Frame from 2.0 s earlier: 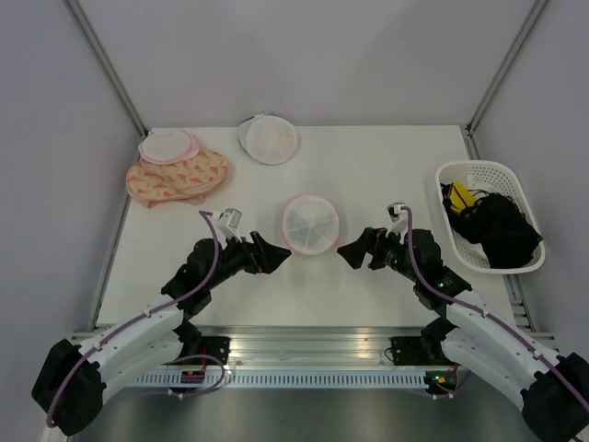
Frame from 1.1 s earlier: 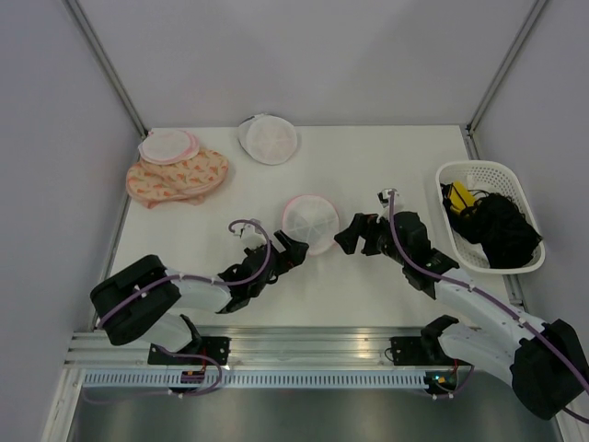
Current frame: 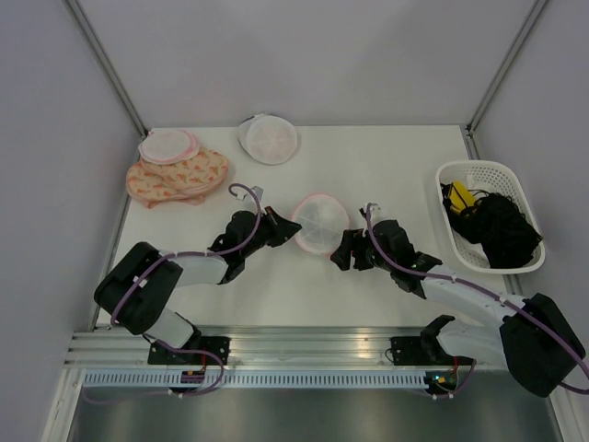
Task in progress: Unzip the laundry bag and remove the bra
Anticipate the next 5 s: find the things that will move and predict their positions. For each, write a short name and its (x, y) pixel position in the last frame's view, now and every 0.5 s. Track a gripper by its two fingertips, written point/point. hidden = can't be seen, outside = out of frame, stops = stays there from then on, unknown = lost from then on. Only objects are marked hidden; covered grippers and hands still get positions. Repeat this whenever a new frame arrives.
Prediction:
white mesh laundry bag with pink trim: (320, 224) (318, 225) (317, 229) (314, 230) (313, 229) (315, 226) (318, 224) (315, 224) (312, 233) stops
robot's left gripper: (300, 226)/(300, 226) (299, 228)/(299, 228) (295, 229)/(295, 229) (294, 229)/(294, 229) (294, 231)/(294, 231) (294, 232)/(294, 232) (303, 213)/(305, 213) (270, 223)/(291, 218) (279, 249)/(295, 240) (297, 243)/(297, 243) (299, 238)/(299, 238)
robot's right gripper: (331, 257)/(351, 253) (335, 252)/(338, 252) (358, 247)/(358, 247) (330, 262)/(344, 258) (327, 258)/(334, 256) (344, 250)/(344, 250) (352, 244)/(352, 244) (323, 255)/(323, 255) (301, 267)/(301, 267) (302, 268)/(302, 268) (347, 249)/(347, 249)

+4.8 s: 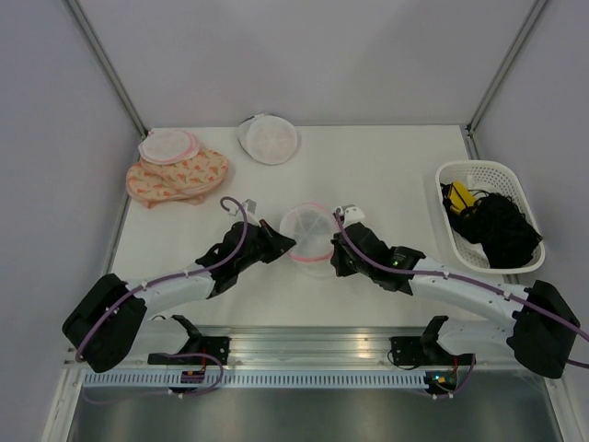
white mesh laundry bag with pink trim: (308, 239) (325, 231) (328, 242) (323, 254) (319, 251) (317, 243) (320, 233) (312, 232) (315, 234) (320, 235) (325, 240)
robot's left gripper: (293, 241)/(293, 241) (297, 216)/(312, 216) (274, 240)/(296, 233) (304, 241)/(315, 237) (304, 239)/(304, 239) (301, 234)/(301, 234) (285, 226)/(306, 225) (288, 239)/(308, 235) (307, 241)/(307, 241) (297, 240)/(315, 234) (269, 243)/(291, 234)
robot's right gripper: (333, 260)/(333, 260) (351, 247)/(351, 247) (318, 258)/(318, 258) (306, 265)/(306, 265) (317, 275)/(317, 275) (360, 247)/(360, 247) (368, 235)/(368, 235) (327, 252)/(327, 252) (326, 260)/(326, 260) (351, 261)/(351, 261) (365, 261)/(365, 261)

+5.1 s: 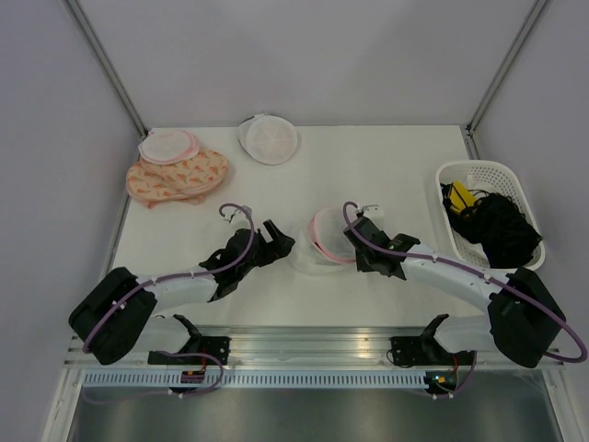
white mesh laundry bag with pink trim: (326, 241) (327, 240) (326, 242) (320, 250) (326, 250) (329, 260) stops
white bra with black straps: (324, 247) (331, 249) (330, 250) (324, 255) (322, 251) (317, 257) (315, 260) (317, 250) (350, 212) (432, 168) (481, 185)
plain white fabric garment: hidden hidden (308, 250) (300, 253) (295, 255) (291, 262) (290, 264) (294, 260) (305, 252) (305, 253) (308, 256)
robot's left gripper: (271, 249)/(293, 240) (299, 247)/(303, 246) (292, 240)/(292, 240) (285, 242)/(285, 242) (279, 243)/(279, 243) (273, 255)/(273, 255) (269, 257)/(269, 257) stops
robot's right gripper: (365, 261)/(365, 261) (362, 262)/(362, 262) (356, 246)/(388, 245) (327, 237)/(359, 232) (358, 242)/(392, 242) (328, 251)/(355, 247) (324, 263)/(327, 262) (328, 247)/(328, 247) (358, 203)/(358, 203) (449, 156)/(449, 156) (491, 181)/(491, 181)

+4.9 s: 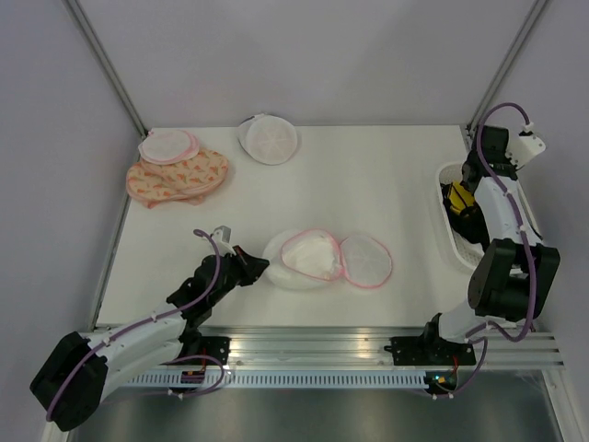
white mesh laundry bag with pink trim: (326, 260) (328, 263) (328, 264) (328, 264) (325, 267) (322, 265) (322, 262) (326, 267) (327, 269) (322, 271) (317, 271)
plain white fabric garment: (308, 256) (310, 260) (308, 261) (306, 262) (295, 266) (295, 262) (306, 256) (311, 266) (312, 270) (307, 274) (302, 272)
robot's right gripper: (494, 176)/(494, 176) (479, 196)/(488, 208) (372, 187)/(395, 193) (304, 271)/(325, 265) (295, 276)/(307, 273) (301, 269)/(301, 269) (332, 248)/(332, 248) (387, 199)/(387, 199) (333, 255)/(344, 254) (316, 277)/(328, 275) (315, 272)/(315, 272)

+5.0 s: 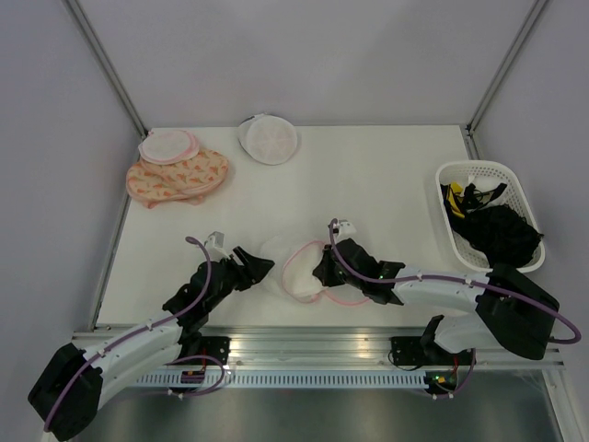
white mesh laundry bag with pink trim: (317, 271) (313, 273) (300, 280) (306, 268) (311, 266) (308, 269) (313, 271) (312, 269) (318, 267) stops
plain white fabric garment: (302, 272) (295, 273) (294, 278) (301, 261) (302, 259) (297, 261) (293, 264) (304, 249) (381, 183) (464, 180) (486, 146)
robot's left gripper: (259, 267)/(272, 261) (258, 267)/(273, 260) (258, 267)/(273, 259) (258, 267)/(273, 259) (256, 254)/(270, 249) (271, 265)/(271, 265) (272, 264)/(272, 264) (273, 263)/(273, 263) (273, 263)/(273, 263) (274, 260)/(274, 260) (274, 258)/(274, 258)
robot's right gripper: (315, 272)/(315, 272) (308, 276)/(308, 276) (308, 270)/(308, 270) (318, 255)/(318, 255) (319, 256)/(319, 256) (316, 256)/(316, 256) (298, 266)/(307, 260) (311, 247)/(311, 247) (412, 168)/(412, 168) (510, 152)/(510, 152) (512, 120)/(512, 120)

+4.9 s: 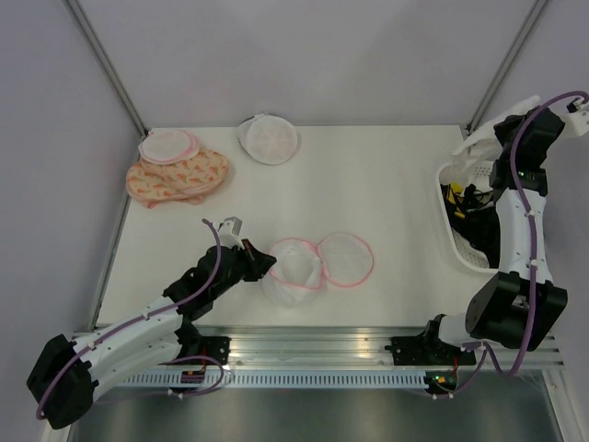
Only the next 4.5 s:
white mesh laundry bag with pink trim: (318, 267) (318, 267) (317, 267) (315, 268) (313, 269) (311, 268) (314, 266) (304, 265) (293, 273) (288, 279)
plain white fabric garment: (489, 139) (474, 175) (479, 191) stops
robot's left gripper: (274, 258)/(274, 258) (278, 261)/(278, 261) (278, 262)/(278, 262) (275, 263)/(275, 263) (269, 263)/(269, 263) (269, 265)/(269, 265) (262, 264)/(275, 262) (248, 262)/(266, 257) (241, 268)/(260, 260) (241, 263)/(257, 257)
robot's right gripper: (513, 118)/(513, 118) (490, 190)/(490, 190) (497, 199)/(499, 205) (430, 154)/(446, 164) (357, 246)/(374, 248) (366, 264)/(375, 265) (372, 260)/(372, 260) (348, 226)/(348, 226) (275, 284)/(280, 277) (296, 260)/(322, 238)

